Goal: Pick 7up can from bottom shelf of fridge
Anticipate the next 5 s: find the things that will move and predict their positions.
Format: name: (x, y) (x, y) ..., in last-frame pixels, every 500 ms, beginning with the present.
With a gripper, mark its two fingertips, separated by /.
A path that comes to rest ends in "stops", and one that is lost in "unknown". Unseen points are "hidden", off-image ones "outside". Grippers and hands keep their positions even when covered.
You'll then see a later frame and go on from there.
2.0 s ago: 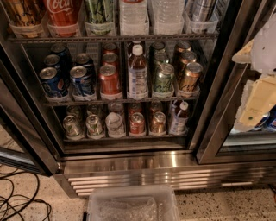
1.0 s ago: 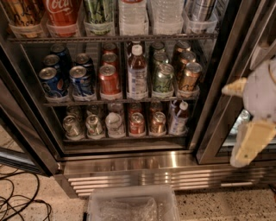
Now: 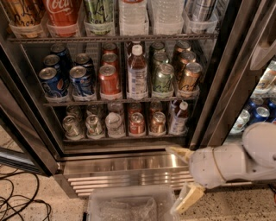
robot gripper: (166, 149)/(172, 213) (156, 164)/(148, 219) (148, 174)/(136, 219) (140, 180)/(129, 219) (133, 180)/(121, 219) (139, 165)/(118, 217) (141, 144)/(112, 198) (127, 140)/(94, 193) (112, 139)/(79, 191) (102, 138)/(67, 187) (99, 137)/(61, 182)

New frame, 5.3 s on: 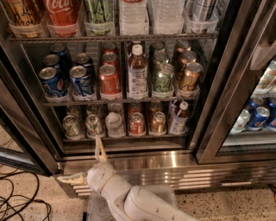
robot gripper: (97, 136)/(57, 178) (93, 136)/(54, 177) (82, 139)/(51, 170) (71, 145)/(55, 160) (72, 144)/(54, 156) (77, 138)/(51, 156) (79, 134)/(52, 152) (79, 130)/(54, 147) (77, 130)/(53, 145) (78, 128)/(53, 143) (78, 128)/(52, 142)

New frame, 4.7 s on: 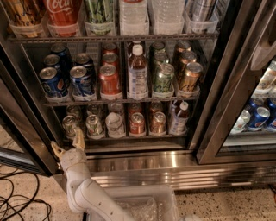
robot gripper: (78, 127)/(53, 142) (78, 128)/(52, 142) (78, 128)/(52, 142) (79, 128)/(52, 141) (82, 127)/(53, 141) (83, 127)/(53, 141) (78, 127)/(53, 141) (79, 128)/(56, 140) (80, 123)/(57, 133) (81, 116)/(58, 125) (82, 113)/(58, 122)

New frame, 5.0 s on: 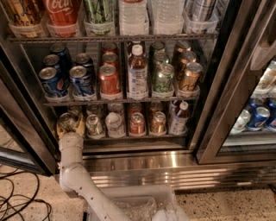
7up can: (69, 123) (70, 125) (70, 131) (69, 137) (75, 142) (88, 150) (98, 159) (100, 160) (107, 164) (112, 167) (110, 171)
robot gripper: (82, 113)/(58, 122) (79, 117)/(60, 125) (78, 121)/(60, 130) (77, 126)/(60, 140) (81, 131)/(67, 148) (90, 139)/(82, 157) (99, 148)/(92, 164) (101, 149)/(95, 166) (105, 152)/(105, 169) (109, 155)/(112, 172) (107, 158)/(109, 175)

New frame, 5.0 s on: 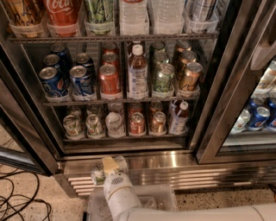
7up can: (110, 171) (95, 167) (89, 162) (91, 162) (93, 162) (98, 158) (111, 145) (112, 142) (114, 134) (117, 126) (122, 121)
robot gripper: (107, 158)/(109, 175) (93, 153)/(92, 173) (87, 148)/(87, 169) (89, 148)/(86, 170) (92, 149)/(85, 171) (98, 144)/(90, 167) (114, 133)/(103, 154) (115, 129)/(103, 151) (118, 120)/(103, 143) (122, 110)/(103, 134) (128, 104)/(107, 129)

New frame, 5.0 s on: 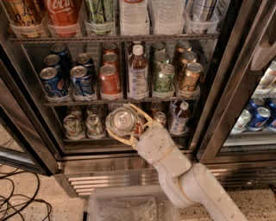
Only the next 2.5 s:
7up can: (122, 121) (132, 118) (141, 108) (128, 93) (114, 79) (118, 80)
robot gripper: (128, 104)/(107, 129) (134, 100)/(114, 129) (145, 90)/(122, 120) (127, 72)/(111, 111) (108, 54)/(100, 101) (114, 53)/(105, 103)

